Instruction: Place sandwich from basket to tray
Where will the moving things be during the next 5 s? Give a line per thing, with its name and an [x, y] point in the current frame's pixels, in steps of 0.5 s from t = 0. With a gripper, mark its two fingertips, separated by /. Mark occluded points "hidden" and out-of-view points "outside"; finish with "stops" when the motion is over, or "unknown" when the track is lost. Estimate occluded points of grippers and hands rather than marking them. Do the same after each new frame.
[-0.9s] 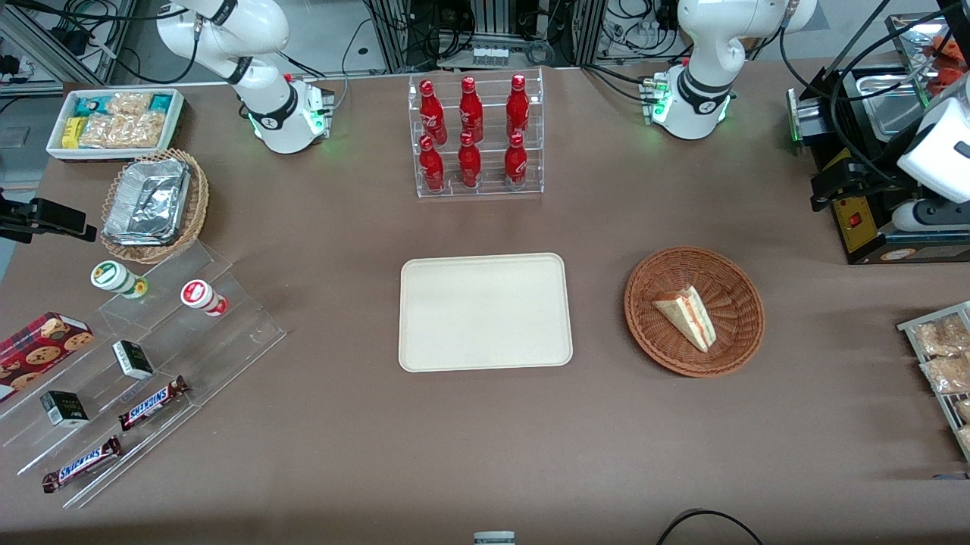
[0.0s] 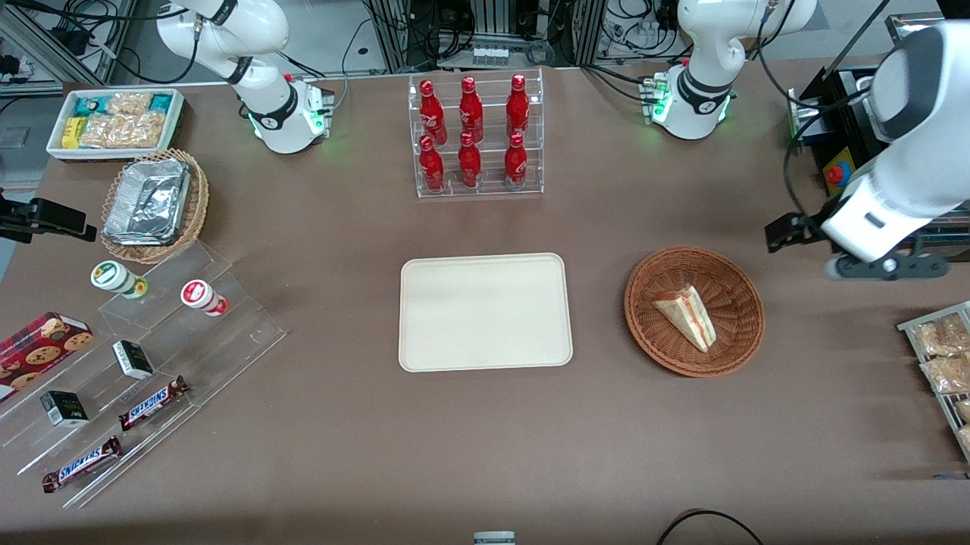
triangular sandwich: [687, 316] [687, 316] [687, 316] [687, 316] [688, 317] [693, 321] [672, 316] [614, 300] [534, 295] [487, 296] [482, 301]
gripper: [773, 247]/[830, 247] [721, 282]/[768, 271] [691, 297]/[725, 275] [680, 309]/[710, 285] [672, 313]/[702, 290] [678, 310]/[692, 300] [685, 301]/[695, 295] [613, 276]/[621, 273] [521, 262]/[529, 261] [482, 272]/[489, 273] [481, 284]/[488, 284]

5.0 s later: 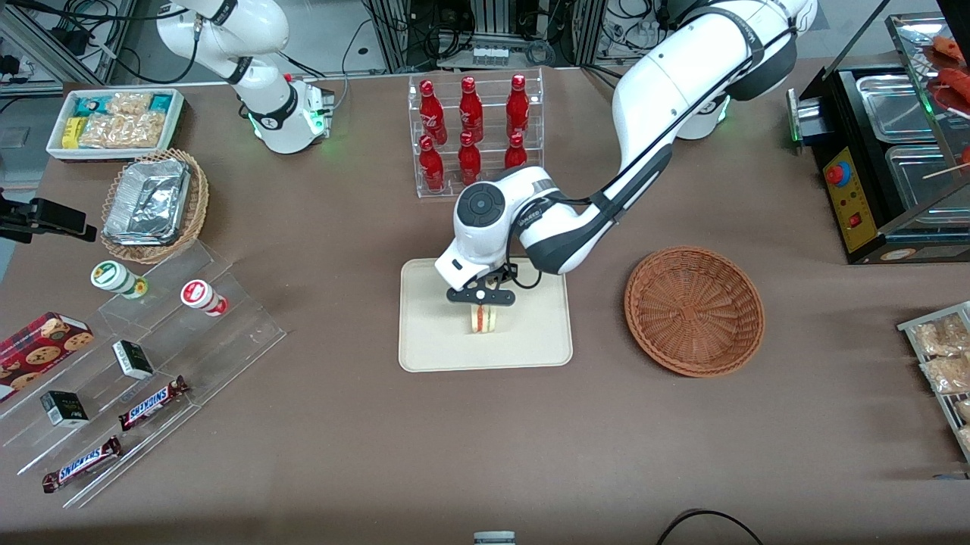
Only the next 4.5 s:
gripper: [481, 284]/[488, 284] [480, 287]/[487, 287] [468, 291]/[499, 293] [464, 293]/[509, 289] [531, 279]/[581, 263] [641, 261]/[697, 243] [722, 244]/[784, 234] [813, 219]/[879, 217] stops

